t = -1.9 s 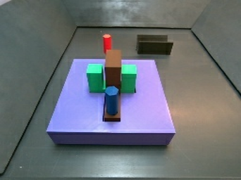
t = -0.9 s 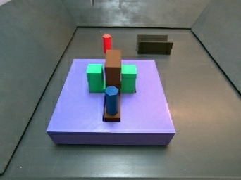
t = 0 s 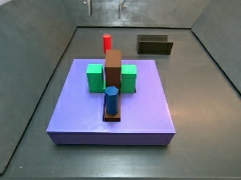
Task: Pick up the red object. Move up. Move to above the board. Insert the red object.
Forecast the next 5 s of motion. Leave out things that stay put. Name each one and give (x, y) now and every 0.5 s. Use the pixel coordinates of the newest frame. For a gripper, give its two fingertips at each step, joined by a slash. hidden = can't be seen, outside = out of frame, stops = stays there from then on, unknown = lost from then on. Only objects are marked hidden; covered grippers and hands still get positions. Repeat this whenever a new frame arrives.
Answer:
gripper: (118, 17)/(91, 15) (119, 18)/(91, 16) (124, 26)/(95, 23) (124, 35)/(96, 32) (124, 42)/(97, 39) (125, 45)/(98, 42) stops

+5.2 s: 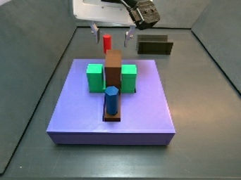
red peg: (108, 47) (108, 47) (110, 47) (110, 46) (110, 46) (111, 45) (110, 20) (108, 1) hidden hidden (110, 0)
gripper: (125, 45)/(98, 42) (124, 46)/(98, 43) (116, 45)/(104, 44) (116, 44)/(104, 43) (116, 46)/(104, 45) (118, 43)/(105, 42) (118, 10)/(103, 9) outside outside outside outside

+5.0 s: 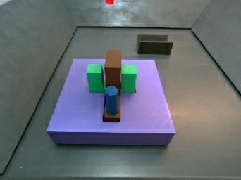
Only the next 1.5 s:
red peg: (110, 0) (111, 12) (113, 25) (114, 44)
gripper: outside outside (121, 22)/(104, 20) (122, 38)/(106, 37)

